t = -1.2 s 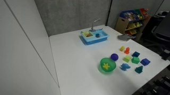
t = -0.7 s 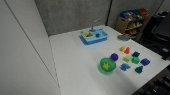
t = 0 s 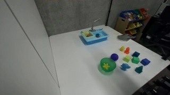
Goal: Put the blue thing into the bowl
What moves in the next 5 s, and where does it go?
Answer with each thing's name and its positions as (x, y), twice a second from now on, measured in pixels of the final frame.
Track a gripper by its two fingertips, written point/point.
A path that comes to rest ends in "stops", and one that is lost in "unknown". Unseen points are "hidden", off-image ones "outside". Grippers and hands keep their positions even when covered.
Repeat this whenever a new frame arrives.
gripper: (157, 41)/(147, 43) (154, 44)/(144, 45) (153, 46)/(143, 48) (152, 47)/(143, 49) (149, 53)/(142, 55) (144, 58)/(139, 62) (139, 61)/(133, 64) (135, 62)/(130, 65) (134, 63)/(129, 66) (130, 63)/(127, 67) (127, 65)/(126, 67)

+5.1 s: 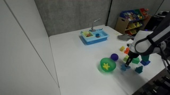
blue toy elephant: (125, 67) (122, 64) (118, 61) (115, 59) (113, 62) (111, 64) (110, 66) stops
gripper: (127, 65)/(126, 67) (126, 64)/(126, 66) (122, 59)/(122, 59) (117, 57)/(117, 58) (118, 57)/(117, 59) (123, 56)/(118, 57) (126, 51)/(120, 51) (127, 52)/(120, 52) (129, 52)/(121, 52) (132, 44)/(123, 44) (137, 31)/(127, 32)

